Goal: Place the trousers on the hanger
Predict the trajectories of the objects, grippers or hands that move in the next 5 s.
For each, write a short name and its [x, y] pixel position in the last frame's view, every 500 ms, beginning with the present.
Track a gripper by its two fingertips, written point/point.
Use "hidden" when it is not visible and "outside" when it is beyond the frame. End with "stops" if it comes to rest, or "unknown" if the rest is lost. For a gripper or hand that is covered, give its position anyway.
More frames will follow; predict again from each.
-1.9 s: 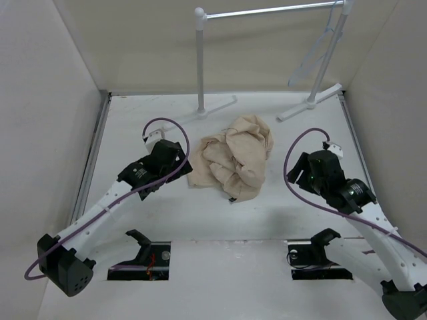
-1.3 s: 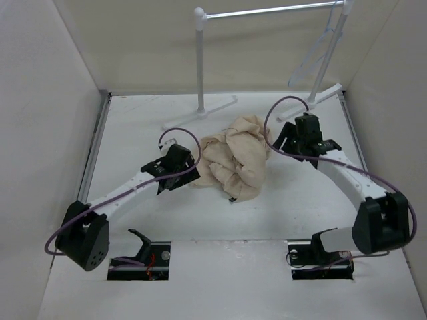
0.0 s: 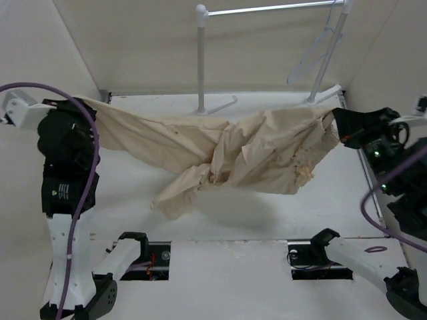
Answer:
beige trousers: [223, 151] [218, 180] [225, 154] [224, 146] [219, 177] [216, 173] [214, 163] [213, 153] [213, 153] [213, 151] [213, 147]
robot's left gripper: [76, 98]/[78, 96] [87, 102]/[89, 100] [107, 85]/[108, 84] [77, 67]/[78, 65] [101, 153]/[102, 151] [63, 113]/[64, 110] [115, 108]/[130, 95] [170, 181]/[183, 178] [187, 226]/[203, 233] [185, 224]/[187, 225] [155, 147]/[157, 146]
robot's right gripper: [336, 105]/[336, 105] [331, 118]/[331, 118] [333, 120]/[333, 120] [351, 114]/[351, 114] [318, 178]/[318, 178] [356, 125]/[356, 125] [322, 105]/[330, 117] [279, 146]/[284, 149] [294, 163]/[304, 172] [297, 175]/[306, 183] [265, 189]/[276, 195]

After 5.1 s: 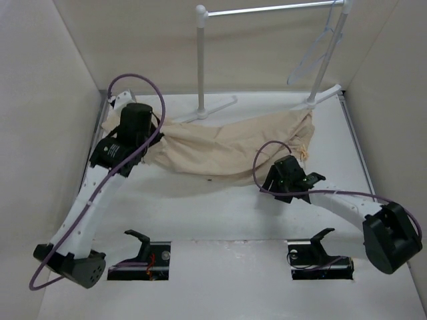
beige trousers: [213, 147] [213, 151] [209, 157] [209, 160] [209, 162] [209, 163] [210, 173] [212, 186] [213, 186] [213, 187] [211, 183]
robot's left gripper: [154, 130]/[156, 129] [140, 90]/[141, 89] [121, 78]/[122, 77] [132, 72]/[134, 71] [118, 135]/[131, 123] [136, 168]/[139, 165] [112, 202]/[114, 197] [133, 144]/[138, 138] [155, 138]/[160, 132] [133, 122]/[134, 121] [130, 88]/[133, 86]
robot's right gripper: [261, 190]/[275, 196] [254, 179]/[255, 180] [272, 200]/[272, 200] [271, 206]/[282, 212] [270, 170]/[274, 171] [255, 194]/[263, 195] [259, 226]/[260, 226] [266, 168]/[269, 170] [254, 179]/[262, 181] [269, 167]/[283, 173] [279, 152]/[294, 161]

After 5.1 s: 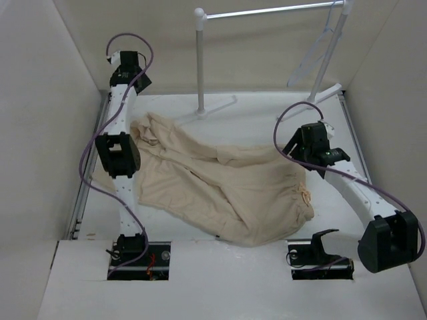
beige trousers: [211, 182] [211, 181] [211, 181] [211, 181] [211, 181] [211, 181] [204, 177] [191, 171] stops
robot's left gripper: [132, 94]/[143, 86] [116, 125]/[129, 113] [141, 140]/[154, 134] [119, 91]/[126, 87] [111, 130]/[124, 122] [136, 120]/[148, 116] [132, 117]/[133, 116] [95, 101]/[109, 90] [127, 123]/[143, 113] [147, 154]/[161, 145] [161, 176]/[168, 172]
robot's right gripper: [285, 150]/[299, 160] [275, 171]/[280, 174] [262, 174]/[277, 180] [265, 179]/[279, 185] [269, 177]/[282, 182] [268, 179]/[276, 182] [267, 177]/[277, 181] [275, 160]/[289, 167] [274, 146]/[280, 150] [311, 144]/[311, 144] [298, 153]/[308, 163]

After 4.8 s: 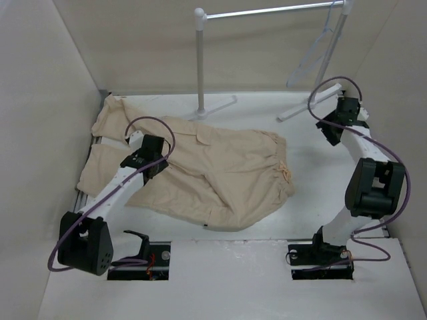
beige trousers: [191, 171] [191, 171] [199, 166] [225, 167] [225, 167] [225, 167] [225, 167] [225, 167] [223, 162] [219, 149] [223, 137]
robot's left gripper: [151, 170]/[160, 165] [174, 177]/[181, 174] [175, 174]/[185, 169] [148, 179]/[159, 171] [130, 203]/[137, 194] [119, 210]/[123, 197] [122, 195]/[123, 193] [124, 186]/[124, 185] [108, 178]/[108, 176] [91, 131]/[92, 130] [114, 87]/[116, 84]
robot's right gripper: [319, 129]/[327, 139] [291, 181]/[303, 191] [308, 185]/[308, 186] [338, 164]/[348, 181] [263, 186]/[268, 187] [272, 184]/[285, 192] [323, 190]/[331, 204] [328, 201]/[332, 210] [335, 192]/[335, 192] [338, 150]/[338, 150] [318, 122]/[321, 125]

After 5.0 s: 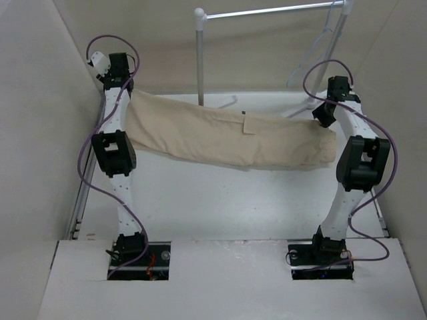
beige trousers: [223, 135] [223, 137] [223, 137] [223, 137] [225, 145] [223, 173] [221, 178] [222, 178] [259, 177] [259, 176] [238, 176]
robot's left gripper: [114, 87]/[118, 82] [109, 137]/[122, 121] [125, 146]/[131, 130] [127, 141]/[127, 139] [120, 151]/[120, 150] [109, 203]/[115, 192] [138, 178]/[150, 163] [151, 180]/[164, 167] [173, 166]/[188, 156] [147, 163]/[162, 149] [127, 172]/[138, 155]
robot's right gripper: [317, 119]/[322, 125] [309, 126]/[320, 138] [299, 153]/[312, 167] [309, 159]/[316, 171] [325, 159]/[325, 159] [329, 178]/[333, 192] [336, 175]/[342, 194] [326, 183]/[327, 186] [375, 139]/[375, 140] [303, 124]/[304, 125] [181, 154]/[196, 155]

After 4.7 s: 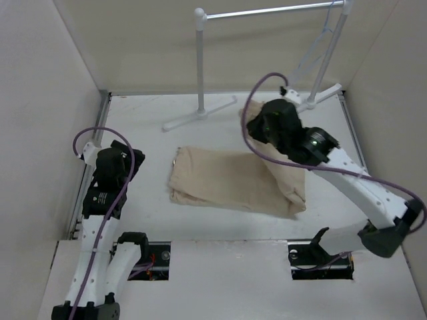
beige trousers: [244, 173] [232, 178] [222, 181] [214, 182] [211, 183] stops
light blue hanger: [316, 48] [316, 48] [316, 48] [316, 48] [316, 48] [316, 48] [316, 48] [316, 49] [316, 49] [309, 62] [287, 124]
robot's left gripper: [128, 168]/[140, 152] [130, 171]/[141, 155] [193, 161]/[206, 155] [164, 176]/[176, 167] [196, 159]/[202, 157] [191, 200]/[199, 197] [196, 179]/[199, 177] [197, 171]/[202, 169] [196, 171]/[202, 169] [207, 138]/[219, 134] [257, 113]/[271, 112]
robot's right gripper: [248, 124]/[250, 125] [185, 183]/[203, 182] [263, 191]/[264, 191] [271, 211]/[272, 212] [254, 163]/[254, 163] [248, 154]/[251, 157] [278, 92]/[279, 93] [304, 50]/[312, 58] [300, 58]/[300, 58] [303, 62]/[303, 62] [277, 139]/[277, 139]

